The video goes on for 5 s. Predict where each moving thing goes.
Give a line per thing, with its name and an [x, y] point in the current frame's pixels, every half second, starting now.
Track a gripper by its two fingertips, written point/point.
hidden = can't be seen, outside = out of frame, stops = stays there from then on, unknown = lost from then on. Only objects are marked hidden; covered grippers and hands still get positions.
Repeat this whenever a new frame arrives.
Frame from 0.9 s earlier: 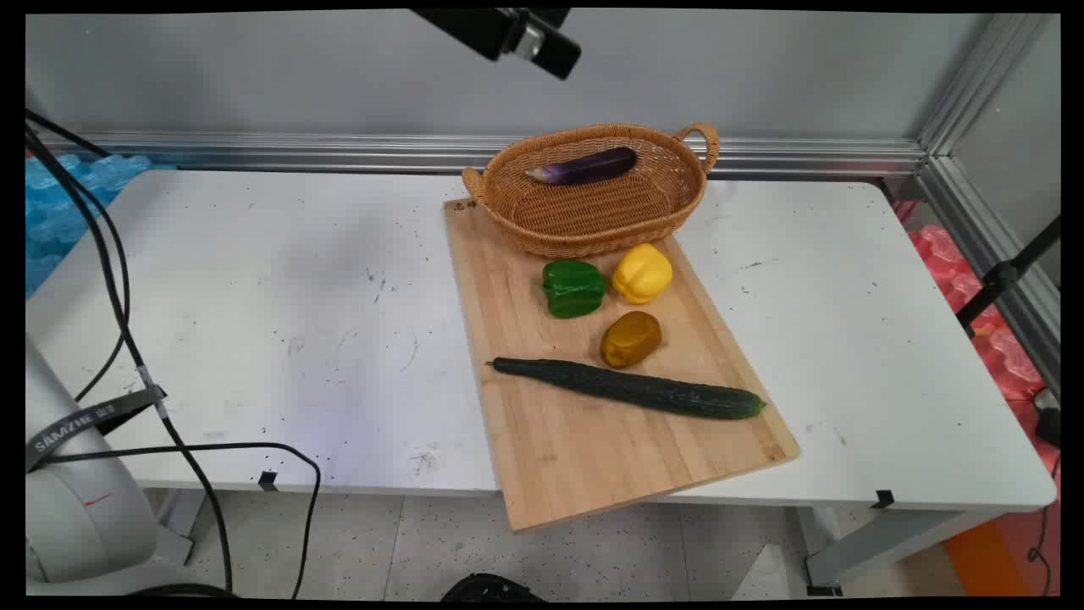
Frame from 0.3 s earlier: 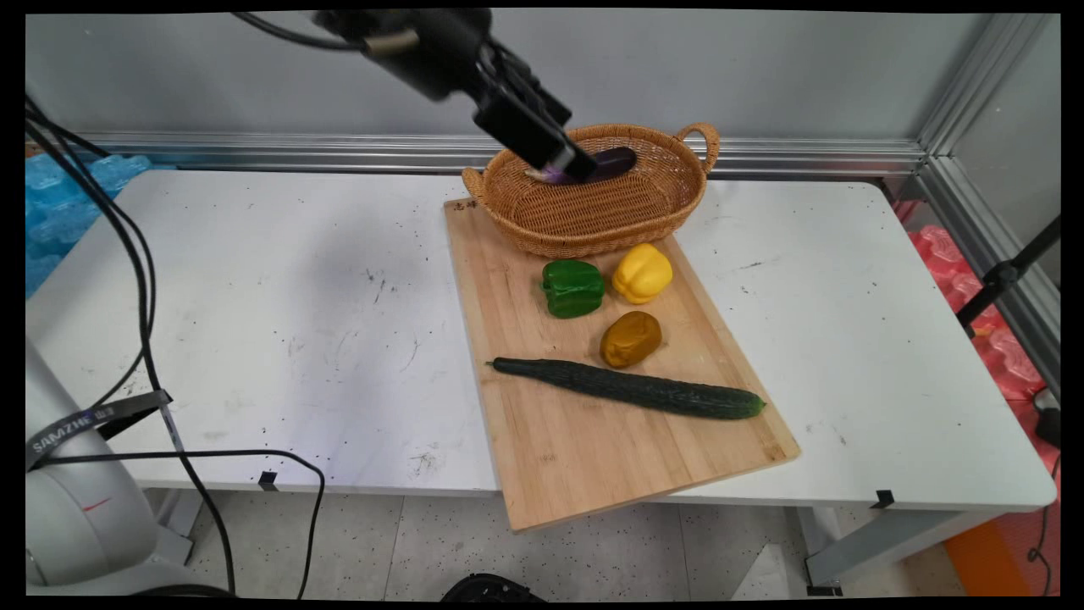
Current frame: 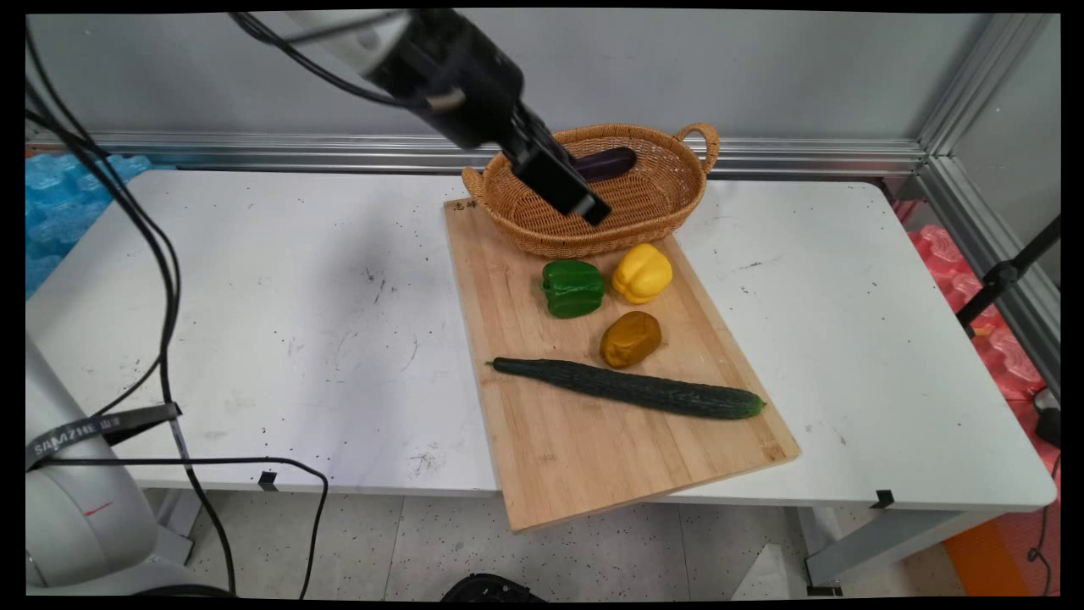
brown potato: [630, 339] [630, 339] [630, 339] [630, 339] [630, 339] [631, 339] [636, 342] [632, 330] [620, 283] [591, 215] [558, 154]
robot gripper: [601, 217]/[576, 173] [619, 268]/[593, 228] [628, 300]/[601, 261] [643, 327]/[614, 286] [657, 348]/[624, 307] [659, 359]/[627, 320] [654, 355]/[631, 327] [649, 342]/[626, 316] [637, 293]/[615, 268] [606, 223]/[586, 200] [570, 161]/[553, 140]

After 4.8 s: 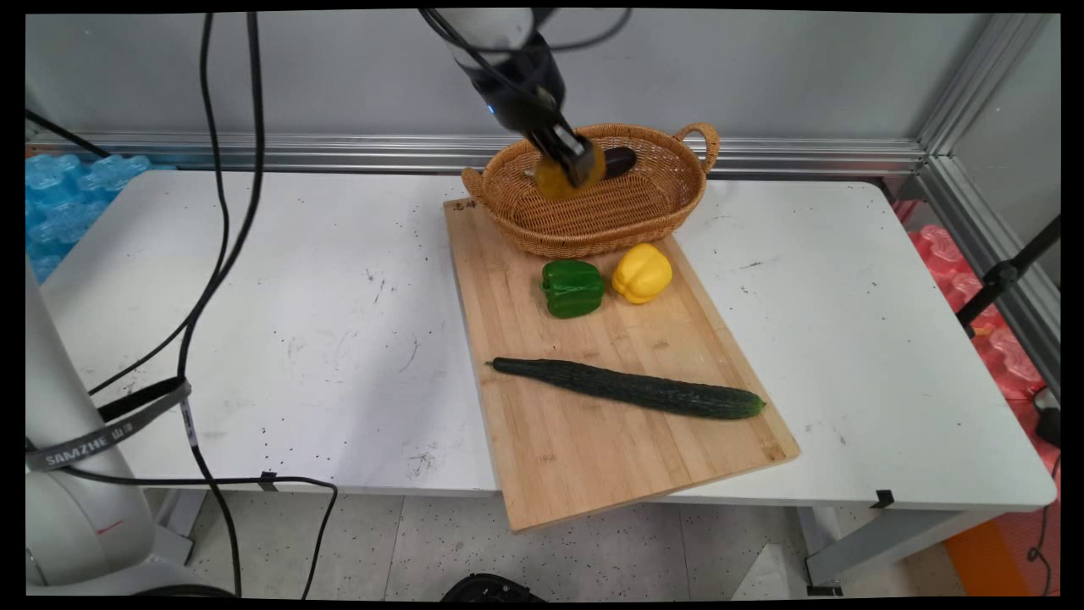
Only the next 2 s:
brown potato: [569, 171] [542, 128] [541, 149] [543, 173] [544, 191]
robot gripper: [581, 178]/[564, 158] [552, 135]/[537, 115] [552, 155]/[536, 136] [553, 180]/[536, 161] [554, 198]/[537, 180]

